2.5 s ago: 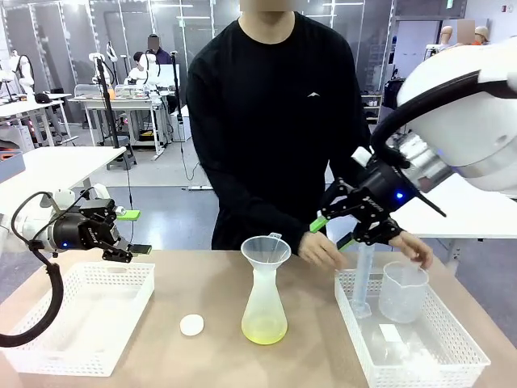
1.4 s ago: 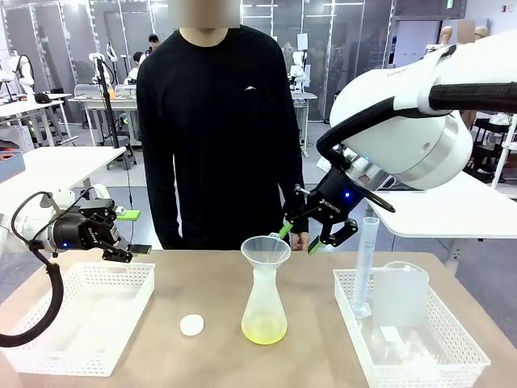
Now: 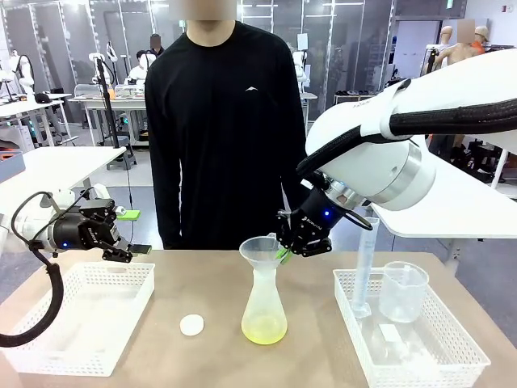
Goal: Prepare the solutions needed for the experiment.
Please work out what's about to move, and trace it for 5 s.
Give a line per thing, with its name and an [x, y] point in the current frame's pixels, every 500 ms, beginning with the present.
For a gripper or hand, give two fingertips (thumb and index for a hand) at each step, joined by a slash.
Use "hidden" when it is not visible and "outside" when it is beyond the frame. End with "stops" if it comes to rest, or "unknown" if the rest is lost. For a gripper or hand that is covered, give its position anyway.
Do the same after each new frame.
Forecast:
clear plastic funnel: [264, 261] [263, 259] [262, 250] [265, 232] [274, 220] [307, 220] [362, 238] [396, 270] [397, 296] [400, 324] [404, 340]
conical flask with yellow liquid: [264, 308] [264, 308] [264, 308] [264, 308] [264, 308] [264, 308] [264, 308] [260, 301] [251, 281] [247, 272] [253, 261]
hand on the left: outside outside outside outside outside outside outside outside outside [191, 229]/[187, 235] [198, 265]/[194, 273]
hand on the right: outside outside [288, 249]/[294, 253] [288, 249]/[294, 253] [288, 249]/[294, 253] [287, 245]/[293, 253] [277, 248]/[285, 266] [257, 256]/[268, 278] [252, 236]/[257, 257] [252, 229]/[253, 251] [258, 218]/[260, 238]
robot's right gripper: [279, 260]/[278, 259] [278, 260]/[277, 259] [278, 251]/[276, 250] [281, 231]/[280, 230] [289, 214]/[288, 213] [321, 214]/[320, 213] [394, 239]/[393, 238] [416, 269]/[414, 268] [414, 296]/[413, 295] [420, 313]/[403, 304] [421, 313]/[399, 303]

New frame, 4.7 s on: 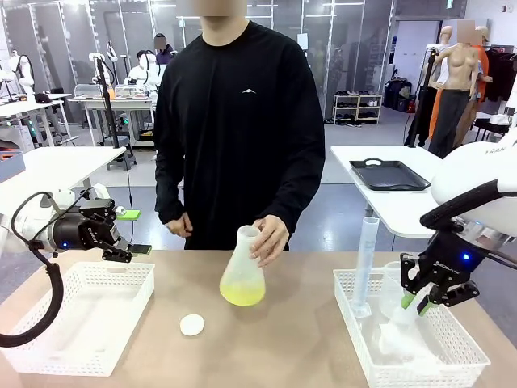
conical flask with yellow liquid: [244, 269] [260, 255] [254, 250] [246, 247] [246, 242] [247, 239] [249, 239] [250, 241] [250, 244] [246, 275] [240, 303]
white screw cap: [191, 325] [195, 319] [225, 252] [244, 207] [243, 205] [243, 203] [245, 203] [248, 206] [253, 209] [245, 239] [239, 267]
hand on the left: [191, 229]/[187, 235] [202, 290]/[198, 298] [229, 246]/[227, 256] [244, 197]/[243, 206] [243, 190]/[243, 196] [251, 194]/[239, 204] [257, 192]/[239, 204] [257, 199]/[243, 209] [257, 202]/[249, 215] [254, 233]/[242, 247] [248, 261]/[233, 277]
hand on the right: [252, 226]/[252, 249] [261, 212]/[265, 231] [259, 208]/[257, 227] [254, 206]/[247, 227] [253, 201]/[246, 222] [254, 198]/[248, 218] [257, 197]/[251, 216] [260, 200]/[253, 220] [263, 202]/[257, 223] [267, 216]/[269, 226] [291, 231]/[295, 236]
robot's right gripper: [425, 314]/[398, 302] [427, 314]/[397, 300] [432, 315]/[394, 297] [429, 312]/[392, 294] [392, 266]/[364, 244] [372, 271]/[360, 242] [367, 258]/[369, 230] [361, 258]/[364, 228] stops

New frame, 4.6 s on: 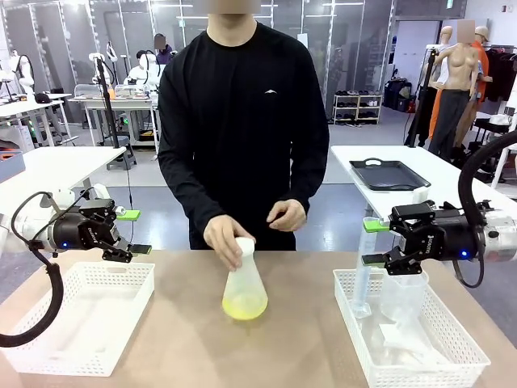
clear plastic funnel: [406, 344] [406, 344] [406, 344] [406, 344] [406, 344] [406, 344] [406, 344] [403, 331] [387, 268] [376, 196] [382, 171]
conical flask with yellow liquid: [245, 283] [239, 308] stops
white screw cap: [243, 247] [238, 272] stops
white perforated basket: [408, 331] [408, 331] [408, 331] [408, 331] [408, 331] [408, 331] [408, 331] [403, 320] [379, 261] [366, 194] [373, 169]
clear graduated cylinder: [364, 268] [364, 268] [364, 268] [364, 268] [364, 268] [364, 268] [364, 268] [362, 260] [352, 216] [343, 163] [355, 144]
clear plastic beaker: [403, 293] [403, 293] [403, 293] [403, 293] [403, 293] [403, 293] [403, 293] [400, 283] [383, 233] [368, 176] [376, 154]
hand on the left: [254, 241]/[240, 255] [246, 266]/[232, 282] [251, 252]/[241, 265] [256, 239]/[250, 247] [274, 233]/[270, 240] [315, 261]/[314, 271] [363, 319]/[369, 333] [403, 347]/[415, 361] [374, 273]/[379, 282] [371, 202]/[370, 210] [382, 170]/[380, 177]
hand on the right: [268, 219]/[271, 226] [297, 234]/[301, 238] [297, 230]/[300, 235] [297, 226]/[300, 232] [308, 221]/[308, 226] [330, 217]/[326, 223] [345, 223]/[339, 234] [359, 243]/[355, 259] [362, 211]/[365, 231] [349, 167]/[352, 177] [360, 147]/[364, 154]
robot's left gripper: [140, 218]/[151, 248] [140, 218]/[151, 248] [140, 218]/[151, 248] [151, 205]/[164, 233] [182, 208]/[194, 216] [185, 214]/[195, 218] [191, 213]/[201, 212] [210, 208]/[224, 202] [208, 210]/[222, 204] [205, 231]/[225, 209] [206, 230]/[225, 208]

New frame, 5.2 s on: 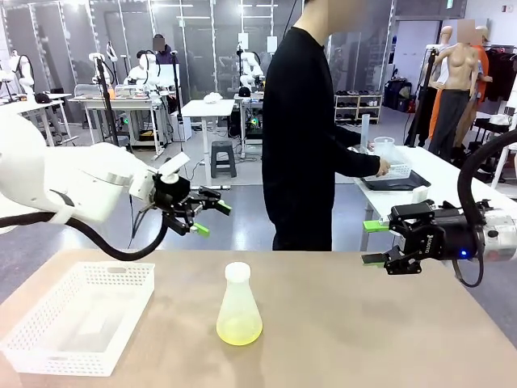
clear plastic funnel: [388, 167] [392, 172] [393, 173] [393, 173] [393, 173] [393, 173] [394, 173] stops
white perforated basket: [380, 165] [385, 170] [386, 171] [386, 171] [386, 171] [386, 171] [387, 171] stops
clear graduated cylinder: [364, 141] [369, 149] [370, 150] stops
clear plastic beaker: [384, 151] [387, 159] [388, 160] stops
hand on the left: [389, 165]/[387, 171] [391, 169]/[390, 177] [393, 170]/[390, 178] [394, 170]/[392, 178] [394, 171]/[393, 178] [400, 172]/[395, 178] [403, 173]/[401, 180] stops
hand on the right: [368, 144]/[372, 150] [372, 151]/[376, 157] [372, 153]/[376, 158] [372, 153]/[376, 158] [372, 153]/[376, 158] [372, 153]/[376, 158] [373, 152]/[377, 158] [376, 152]/[380, 157] stops
robot's left gripper: [209, 233]/[230, 212] [219, 248]/[244, 227] [218, 257]/[247, 238] [220, 259]/[251, 243] [221, 263]/[253, 247] [220, 266]/[252, 250] [218, 276]/[252, 261] [225, 281]/[260, 266] [220, 289]/[258, 277] [220, 294]/[260, 283] [221, 297]/[260, 287]

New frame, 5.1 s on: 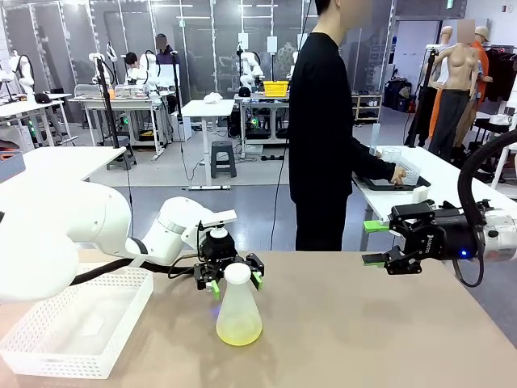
conical flask with yellow liquid: [239, 308] [239, 308] [236, 310] [233, 306] [228, 276] [194, 238] [152, 232] [124, 243] [107, 251] [92, 268] [95, 288]
white screw cap: [238, 272] [238, 272] [237, 272] [234, 269] [230, 240] [193, 200] [147, 194] [115, 205] [95, 213] [79, 230] [81, 251]
robot's left gripper: [221, 297]/[260, 287] [230, 298]/[257, 291] [241, 296]/[248, 295] [239, 294]/[248, 292] [237, 269]/[247, 266] [209, 220]/[218, 217] [160, 208]/[170, 204] [129, 228]/[137, 223] [114, 228]/[121, 223] [97, 244]/[104, 239] [101, 264]/[107, 258]

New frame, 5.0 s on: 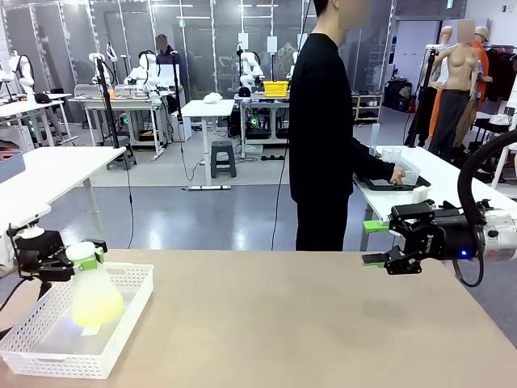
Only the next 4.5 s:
conical flask with yellow liquid: [95, 288] [96, 299] stops
white screw cap: [81, 251] [86, 265] stops
robot's left gripper: [101, 264]/[107, 258] [107, 279]/[112, 273] [103, 284]/[113, 274] [89, 292]/[109, 269] [82, 293]/[105, 268] [83, 292]/[105, 267] [83, 292]/[105, 267] [36, 282]/[65, 258] outside/[36, 258] outside/[27, 262]

